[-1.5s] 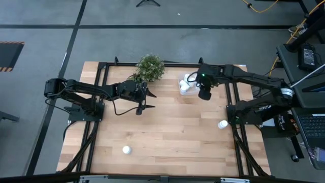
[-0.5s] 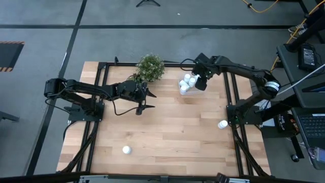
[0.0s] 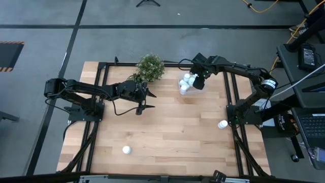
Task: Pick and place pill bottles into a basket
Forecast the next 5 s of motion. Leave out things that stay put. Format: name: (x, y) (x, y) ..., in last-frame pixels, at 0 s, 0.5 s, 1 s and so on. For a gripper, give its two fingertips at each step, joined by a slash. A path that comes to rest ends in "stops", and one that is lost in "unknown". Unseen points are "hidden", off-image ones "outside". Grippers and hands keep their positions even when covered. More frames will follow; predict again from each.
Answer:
robot's left gripper: (157, 98)/(155, 106) (156, 98)/(155, 106) (156, 98)/(155, 106) (156, 98)/(155, 107) (156, 98)/(155, 107) (155, 108)/(152, 116) (144, 119)/(141, 128) (140, 130)/(138, 139) (126, 147)/(126, 153) (119, 152)/(120, 158) (121, 160)/(121, 162)
robot's right gripper: (198, 81)/(200, 77) (196, 82)/(198, 79) (196, 83)/(199, 77) (196, 81)/(199, 76) (203, 74)/(203, 74) (197, 90)/(197, 90) (191, 93)/(191, 93) (188, 96)/(188, 96) (186, 104)/(186, 103) (184, 111)/(184, 111) (183, 111)/(183, 111)

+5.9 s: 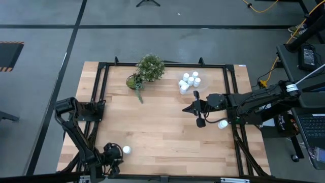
white pill bottle: (127, 150) (127, 150) (127, 150) (127, 149) (127, 148) (134, 140) (143, 126) (150, 113) (155, 102) (156, 99) (159, 98)
robot's left gripper: (123, 158)/(124, 161) (123, 152)/(125, 160) (126, 147)/(128, 155) (128, 144)/(130, 152) (128, 145)/(130, 151) (135, 138)/(136, 144) (143, 122)/(144, 128) (155, 108)/(155, 114) (158, 100)/(158, 106) (158, 98)/(158, 103) (163, 97)/(162, 102)
robot's right gripper: (183, 111)/(183, 111) (183, 111)/(183, 111) (183, 111)/(183, 111) (183, 111)/(183, 111) (183, 111)/(183, 111) (183, 111)/(183, 111) (183, 111)/(183, 111) (182, 106)/(182, 106) (182, 105)/(182, 104) (179, 102)/(179, 100) (171, 99)/(171, 92)

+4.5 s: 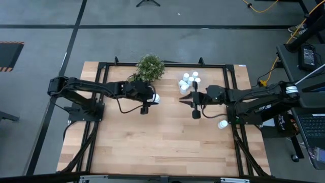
white pill bottle: (156, 99) (159, 98) (161, 97) (164, 97) (164, 97) (165, 97) (186, 86) (192, 82) (198, 77) (202, 73) (201, 73)
robot's left gripper: (158, 98)/(158, 103) (163, 97)/(162, 102) (165, 96)/(164, 102) (166, 95)/(165, 101) (167, 95)/(166, 101) (164, 94)/(162, 101) (158, 87)/(157, 89) (160, 86)/(160, 86) (165, 84)/(165, 84) (170, 86)/(170, 87) (170, 86)/(170, 86)
robot's right gripper: (179, 102)/(179, 100) (171, 99)/(171, 92) (165, 100)/(166, 90) (164, 101)/(164, 92) (163, 99)/(164, 94) (165, 100)/(165, 95) (179, 87)/(181, 82) (196, 78)/(199, 75) (200, 73)/(204, 70) stops

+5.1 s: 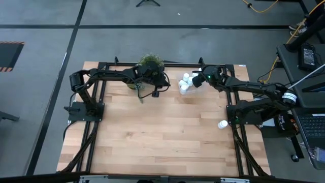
robot's left gripper: (170, 86)/(170, 86) (170, 84)/(170, 84) (171, 84)/(171, 84) (171, 84)/(171, 84) (171, 84)/(171, 84) (171, 84)/(171, 84) (171, 84)/(171, 84) (171, 84)/(171, 84) (171, 84)/(171, 84) (173, 95)/(173, 95) (173, 98)/(173, 98)
robot's right gripper: (199, 72)/(203, 69) (199, 74)/(203, 72) (199, 74)/(203, 72) (198, 74)/(202, 72) (198, 74)/(202, 72) (197, 75)/(202, 72) (198, 74)/(202, 73) (197, 70)/(200, 69) (198, 79)/(198, 79) (197, 101)/(197, 101) (203, 103)/(203, 103)

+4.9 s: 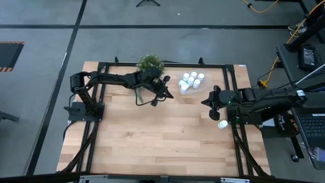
robot's right gripper: (202, 104)/(202, 104) (214, 106)/(214, 106) (221, 117)/(221, 117) (229, 125)/(229, 125) (229, 123)/(229, 121) (228, 127)/(230, 117) (226, 128)/(228, 118) (224, 129)/(227, 120) (222, 128)/(228, 120) (221, 127)/(229, 120) (219, 128)/(227, 121)

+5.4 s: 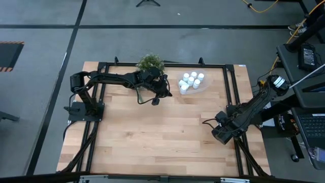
white pill bottle: (221, 126) hidden (216, 123) (207, 112) (200, 100) (193, 87) (191, 85) (191, 84) (190, 84) hidden hidden
robot's right gripper: (220, 128)/(226, 123) (221, 128)/(225, 125) (217, 125)/(221, 122) (209, 114)/(212, 110) (200, 99)/(202, 95) (197, 89)/(199, 85) (196, 87)/(197, 83) (194, 86)/(196, 82) (194, 87)/(195, 83) (193, 90)/(195, 86) (193, 90)/(194, 86)

